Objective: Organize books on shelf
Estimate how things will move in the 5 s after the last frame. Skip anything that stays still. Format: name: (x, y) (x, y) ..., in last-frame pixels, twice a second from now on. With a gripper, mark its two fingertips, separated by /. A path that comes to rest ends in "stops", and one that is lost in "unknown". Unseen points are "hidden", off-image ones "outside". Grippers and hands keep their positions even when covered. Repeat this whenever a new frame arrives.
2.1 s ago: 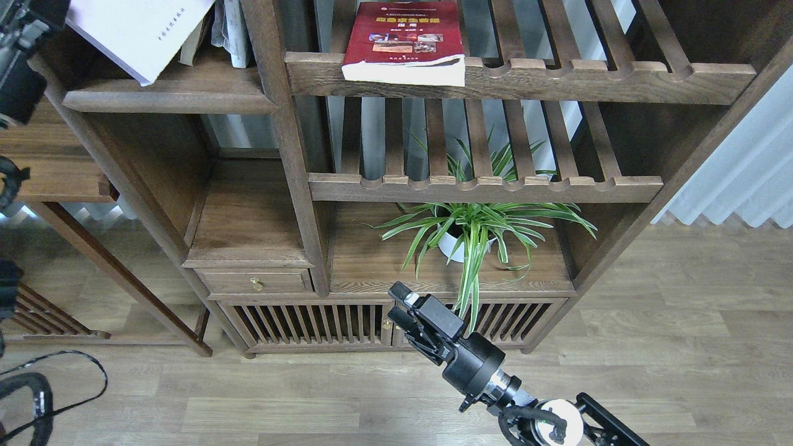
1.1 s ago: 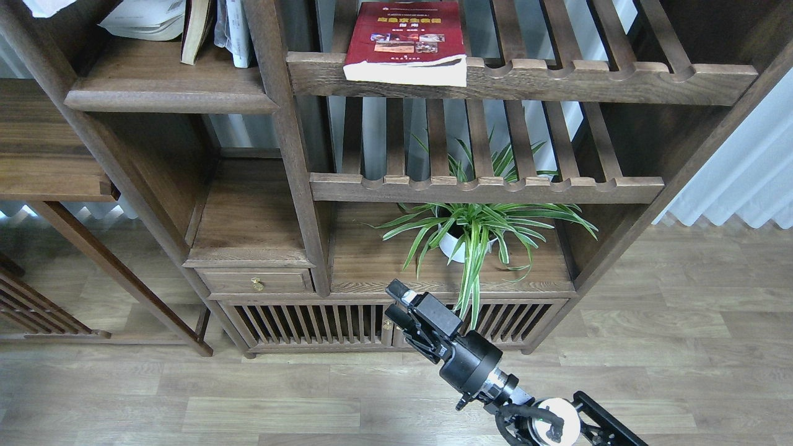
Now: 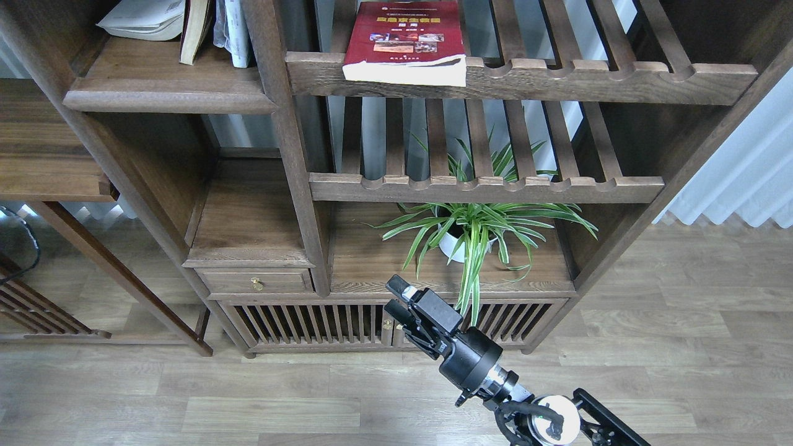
pale lavender book: hidden hidden hidden (183, 2) (187, 5) (170, 15) (165, 19) stops
robot's left gripper: outside outside outside outside outside outside outside outside outside (26, 6)/(102, 56) (150, 206)/(197, 240)
robot's right gripper: (408, 269)/(369, 310) (409, 269)/(370, 309) (409, 269)/(370, 310) (410, 270)/(370, 310) (411, 271)/(371, 311) (412, 273)/(372, 312) (413, 272)/(373, 311) (417, 269)/(377, 307) (422, 263)/(381, 300) (424, 254)/(381, 292) (428, 239)/(383, 275)

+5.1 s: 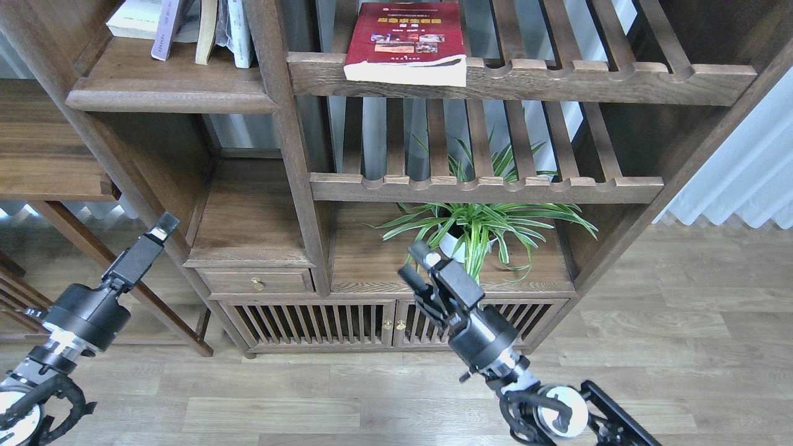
red book: (405, 42) (405, 42) (405, 42) (405, 42) (405, 42) (405, 42) (405, 42) (405, 42) (411, 38) (417, 33) (422, 33)
robot's left gripper: (152, 209)/(198, 243) (119, 221)/(166, 252) (110, 223)/(162, 256) (115, 236)/(168, 270) (108, 237)/(163, 268) (100, 234)/(157, 265) (90, 229)/(149, 260) (82, 227)/(142, 257) (75, 225)/(136, 254) (59, 221)/(123, 250) (49, 233)/(115, 258)
robot's right gripper: (429, 219)/(381, 255) (395, 193)/(345, 235) (394, 139)/(343, 177) (400, 123)/(348, 161) (399, 97)/(347, 134) (426, 65)/(371, 97) (427, 53)/(372, 86) (431, 44)/(382, 70) (420, 42)/(395, 55) (418, 25)/(414, 27) (440, 35)/(434, 37)

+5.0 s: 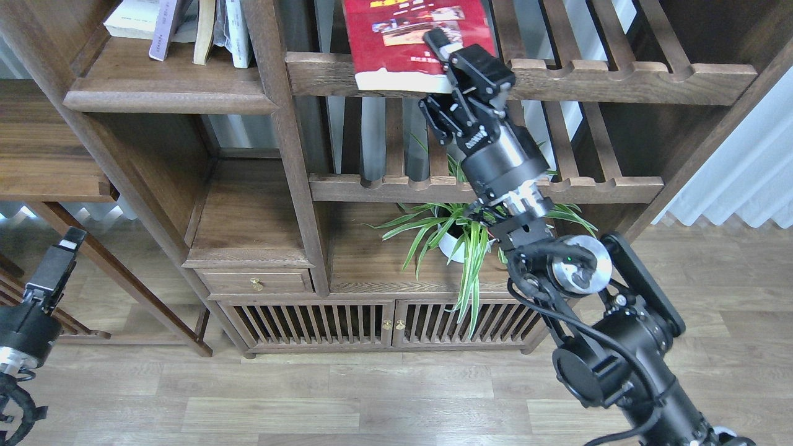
red book: (419, 33) (433, 106) (443, 201) (404, 265) (352, 329) (342, 336) (337, 333) (333, 313) (326, 314) stops
robot's left gripper: (49, 232)/(115, 256) (39, 261)/(105, 279) (109, 278)/(169, 283) (129, 321)/(186, 326) (136, 306)/(192, 312) (109, 287)/(163, 309) (158, 277)/(209, 302) (189, 289)/(237, 309) (263, 297)/(306, 320) (283, 292)/(323, 314) (306, 298)/(333, 316)
robot's right gripper: (435, 35)/(430, 37) (476, 113)/(472, 114) (457, 224)/(453, 225) (400, 290)/(395, 293) (362, 331)/(358, 335) (348, 353)/(343, 358) (348, 332)/(343, 338) (340, 315)/(335, 320) stops

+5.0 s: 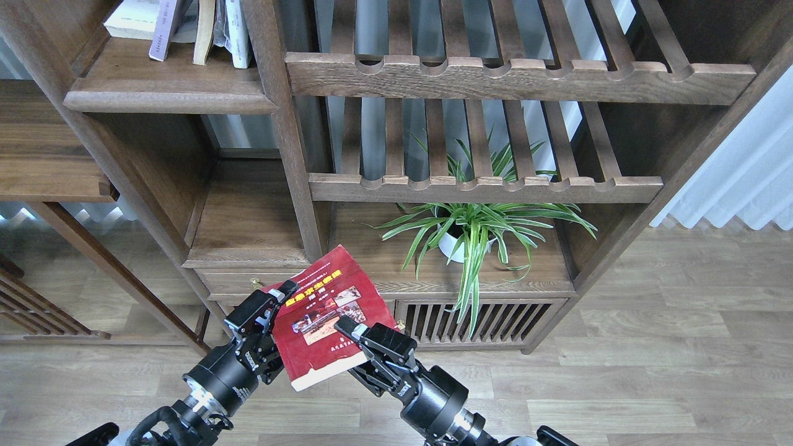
red book: (326, 318) (333, 326) (333, 330) (303, 327) (195, 300) (73, 248) (2, 164) hidden hidden (83, 4) hidden
robot's left gripper: (305, 298)/(332, 315) (319, 305)/(336, 317) (326, 314)/(326, 314) (257, 315)/(257, 315) (175, 298)/(175, 298) (10, 216)/(10, 216) outside outside outside outside outside
robot's right gripper: (336, 319)/(331, 324) (336, 324)/(331, 329) (336, 325)/(331, 330) (376, 286)/(334, 326) (411, 262)/(368, 294) (409, 270)/(366, 303) (404, 285)/(363, 321) stops

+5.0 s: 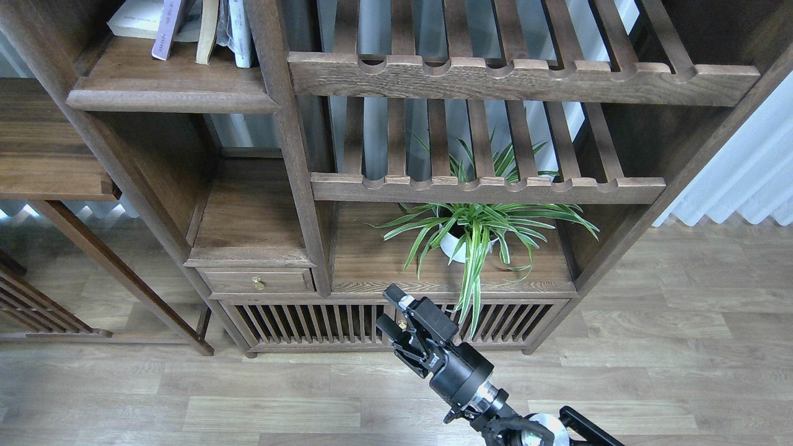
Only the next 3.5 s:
robot's left gripper: outside outside outside outside outside outside outside outside/(86, 11)

